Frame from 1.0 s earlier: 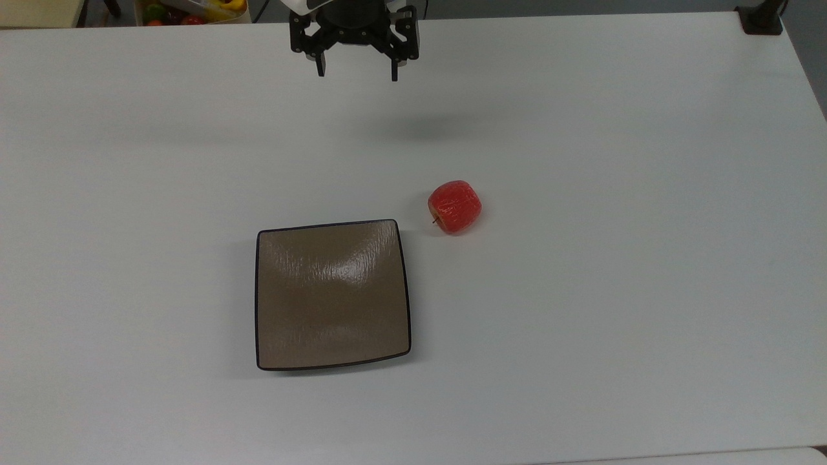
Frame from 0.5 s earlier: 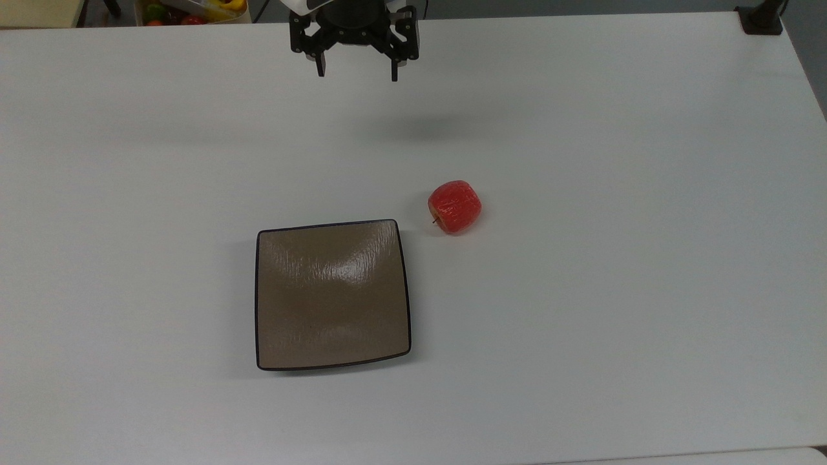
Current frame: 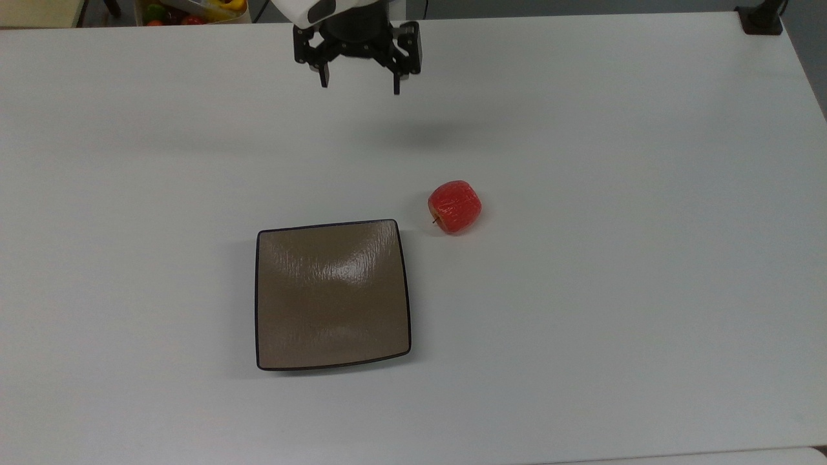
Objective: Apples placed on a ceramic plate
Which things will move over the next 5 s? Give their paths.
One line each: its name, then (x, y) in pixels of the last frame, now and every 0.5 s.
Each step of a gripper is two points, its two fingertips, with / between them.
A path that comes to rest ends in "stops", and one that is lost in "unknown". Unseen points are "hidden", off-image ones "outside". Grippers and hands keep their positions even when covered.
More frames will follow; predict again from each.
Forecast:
red apple: (455, 207) (455, 207) (455, 207) (455, 207) (455, 207) (455, 208) (455, 210) (451, 219) (408, 230) (366, 244) (294, 308)
gripper: (329, 83)/(394, 90) (378, 126)/(432, 152) (401, 139)/(441, 178) (433, 167)/(467, 208) (437, 180)/(471, 219) (438, 187)/(470, 225) (441, 195)/(467, 223) (440, 204)/(467, 233) (396, 214)/(421, 246) (355, 224)/(377, 258) (349, 217)/(376, 261)

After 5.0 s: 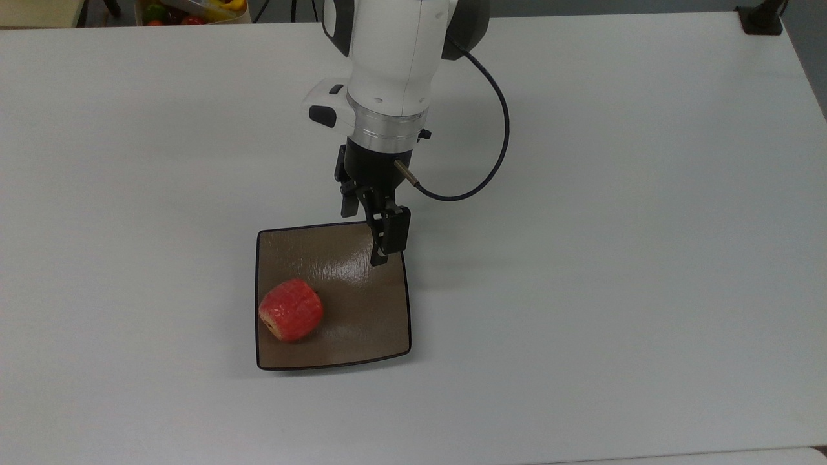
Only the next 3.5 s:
red apple: (291, 310) (342, 279) stops
gripper: (349, 217)/(376, 261) (349, 217)/(377, 261) (338, 203)/(376, 245) (333, 168)/(386, 200) (330, 130)/(393, 141) (319, 95)/(385, 99) (310, 81)/(376, 84) (311, 80)/(377, 83)

